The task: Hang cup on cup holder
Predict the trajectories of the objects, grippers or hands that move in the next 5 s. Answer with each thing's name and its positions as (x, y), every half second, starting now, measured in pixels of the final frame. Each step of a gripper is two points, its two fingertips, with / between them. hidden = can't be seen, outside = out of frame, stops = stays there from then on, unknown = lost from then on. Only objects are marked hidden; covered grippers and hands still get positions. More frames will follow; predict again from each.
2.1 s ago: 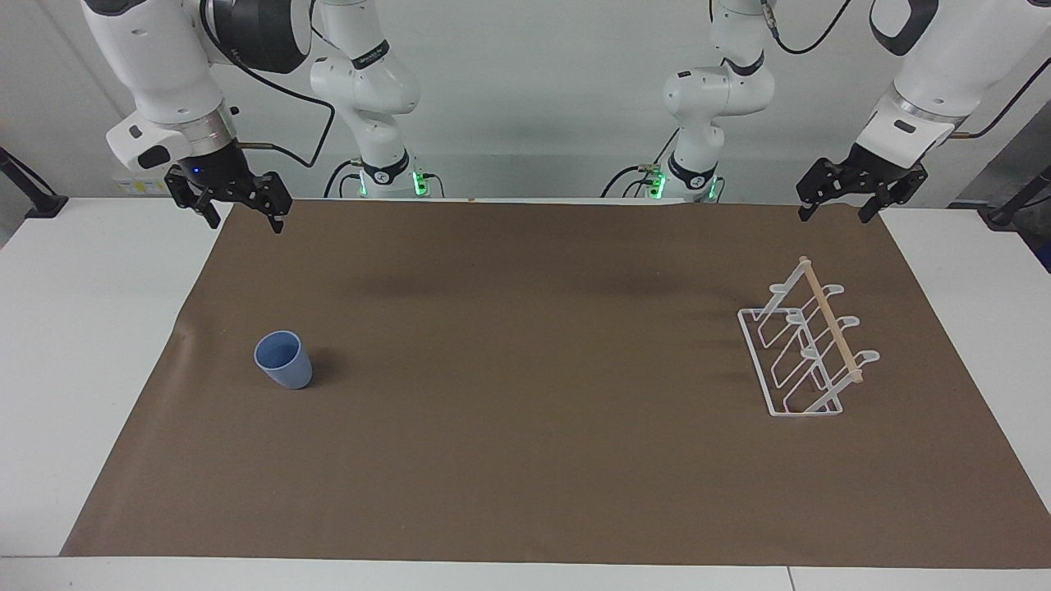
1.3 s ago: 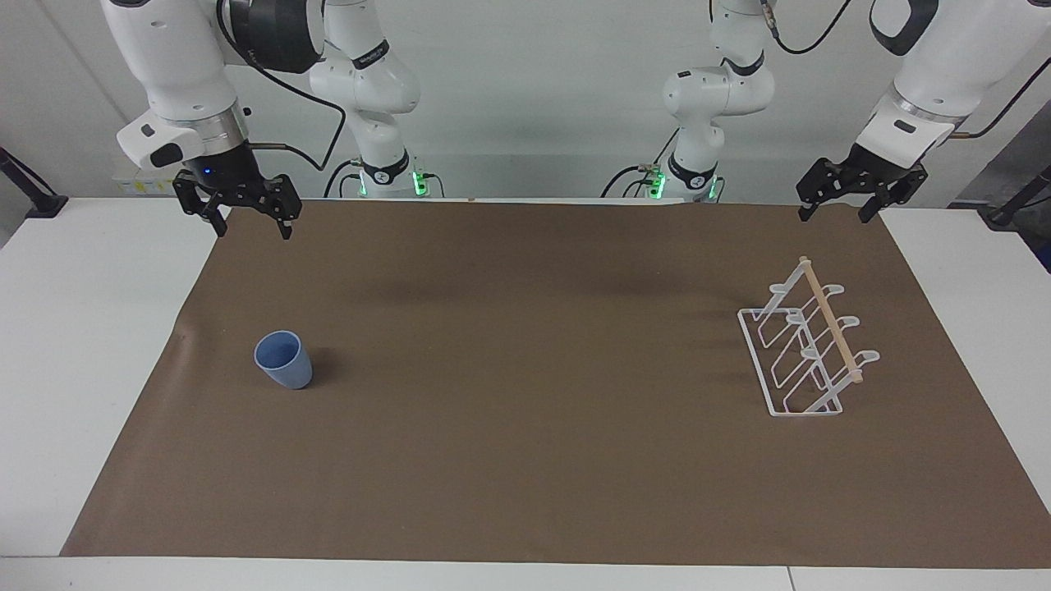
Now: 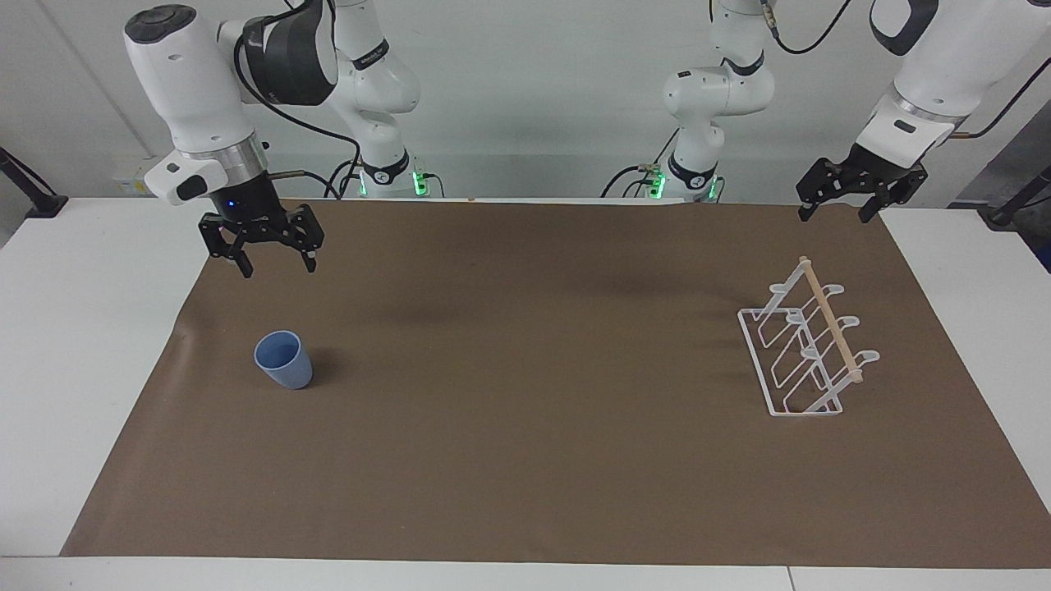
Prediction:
blue plastic cup: (284, 360) (284, 360) (284, 360) (284, 360) (284, 360) (284, 360) (286, 361) (286, 360) (272, 347) (311, 330) (461, 309)
robot's right gripper: (251, 274)/(310, 269) (255, 304)/(312, 300) (258, 342)/(310, 339) (286, 361)/(335, 357) (286, 357)/(333, 354) (291, 359)/(325, 357) (307, 360)/(310, 359) (305, 360)/(308, 360) (295, 339)/(298, 339) (383, 309)/(387, 307) (490, 293)/(493, 292)

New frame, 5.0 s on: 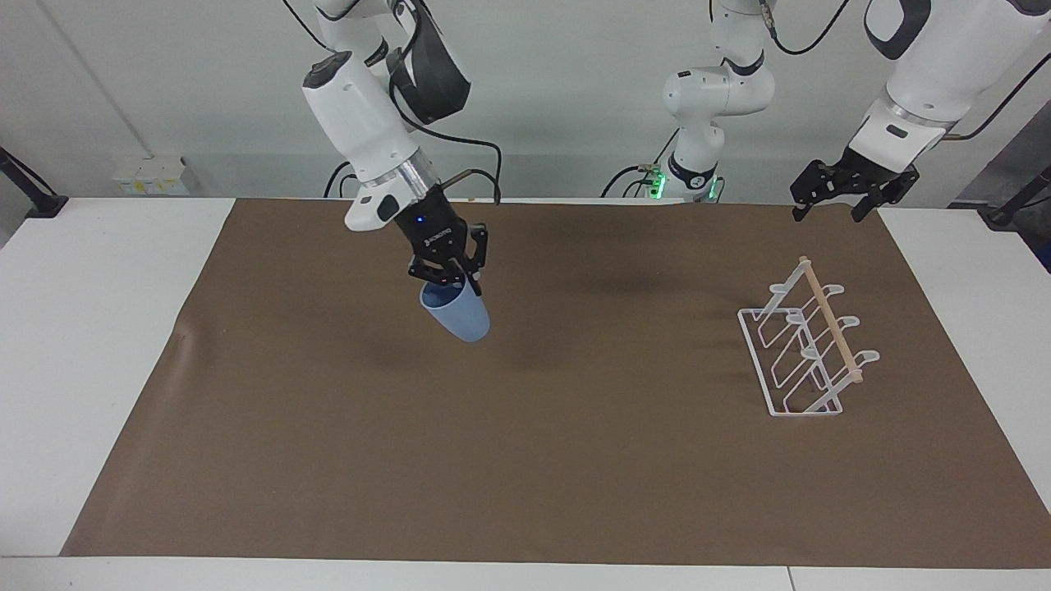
blue plastic cup: (455, 310) (540, 294) (545, 293) (547, 292) (547, 292) (579, 276) (580, 275) (580, 272) (581, 272) (616, 284) (682, 305)
robot's left gripper: (799, 216)/(854, 215) (735, 226)/(774, 210) (686, 246)/(688, 217) (656, 281)/(646, 247) (596, 303)/(588, 270) (598, 314)/(585, 281) (590, 312)/(582, 289) (590, 312)/(583, 290) (593, 313)/(586, 291) (634, 331)/(627, 310) (691, 342)/(691, 321)
robot's right gripper: (483, 295)/(486, 293) (559, 278)/(561, 276) (561, 278)/(563, 276) (561, 278)/(564, 276) (564, 276)/(566, 275) (594, 258)/(597, 256) (594, 258)/(597, 256) (588, 263)/(605, 249) (569, 269)/(611, 234) (529, 292)/(573, 257) (396, 344)/(450, 318)

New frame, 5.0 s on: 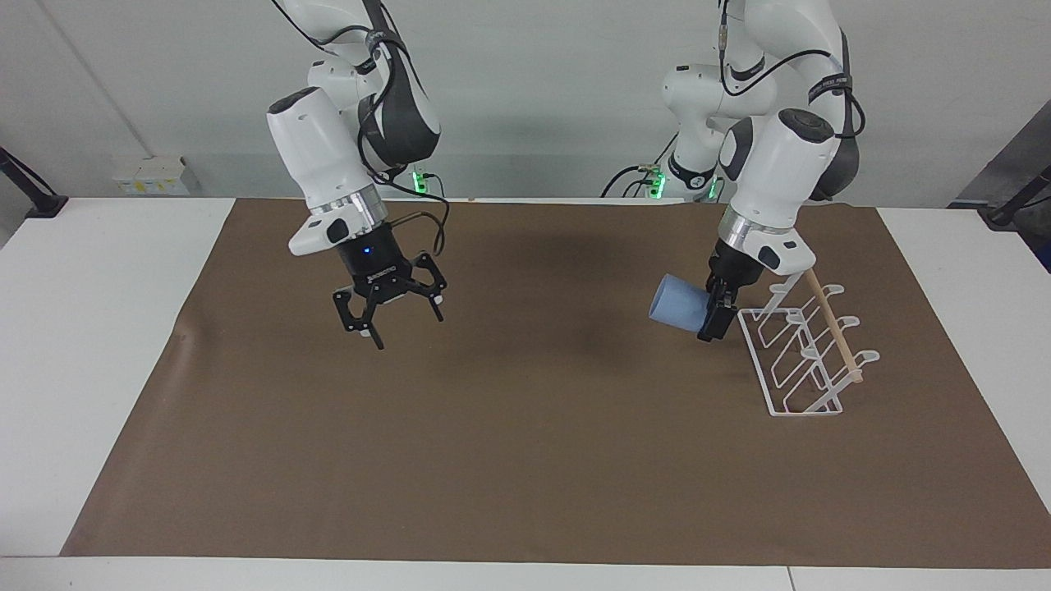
blue plastic cup: (686, 307) (737, 307) (802, 309) (824, 305) (842, 306) (837, 312) (830, 328) (828, 338) (826, 342) (813, 361) (793, 370)
robot's left gripper: (697, 342)/(697, 321) (757, 339)/(765, 314) (833, 336)/(841, 308) (881, 328)/(892, 297) (879, 331)/(892, 300) (864, 339)/(875, 309) (868, 345)/(879, 315) (860, 361)/(870, 330) (863, 362)/(873, 331) (856, 366)/(871, 322) (867, 371)/(880, 326)
robot's right gripper: (387, 345)/(441, 320) (271, 340)/(328, 328) (270, 293)/(323, 297) (270, 283)/(322, 288) (263, 280)/(314, 286) (245, 257)/(302, 262) (223, 214)/(285, 219) stops

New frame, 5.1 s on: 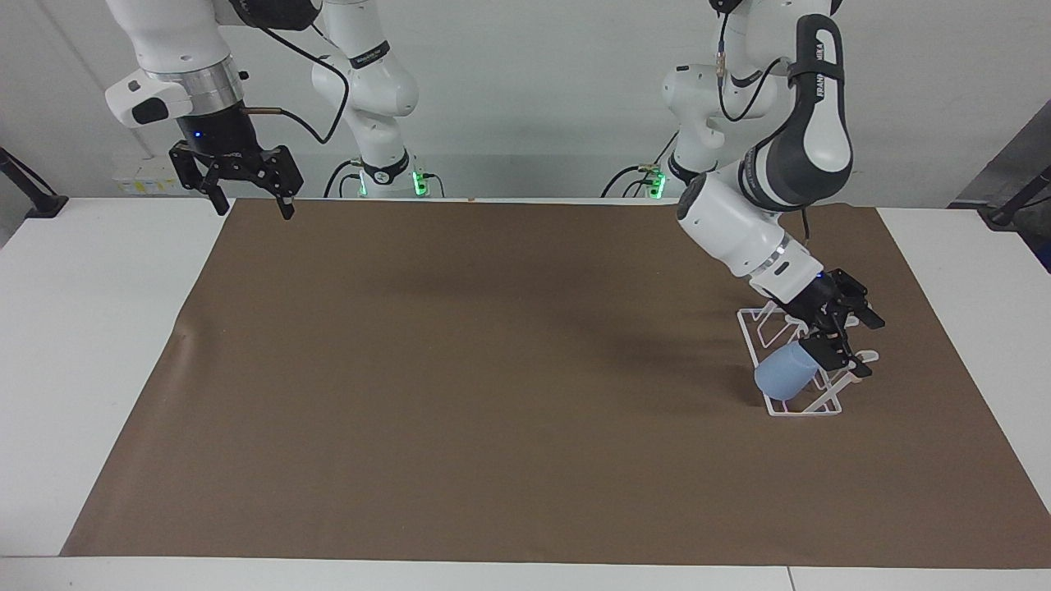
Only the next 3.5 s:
robot's left gripper: (872, 372)/(882, 327) (838, 368)/(844, 326) (819, 304)/(838, 271) (811, 254)/(857, 234) (804, 211)/(863, 208) (794, 210)/(852, 211) stops

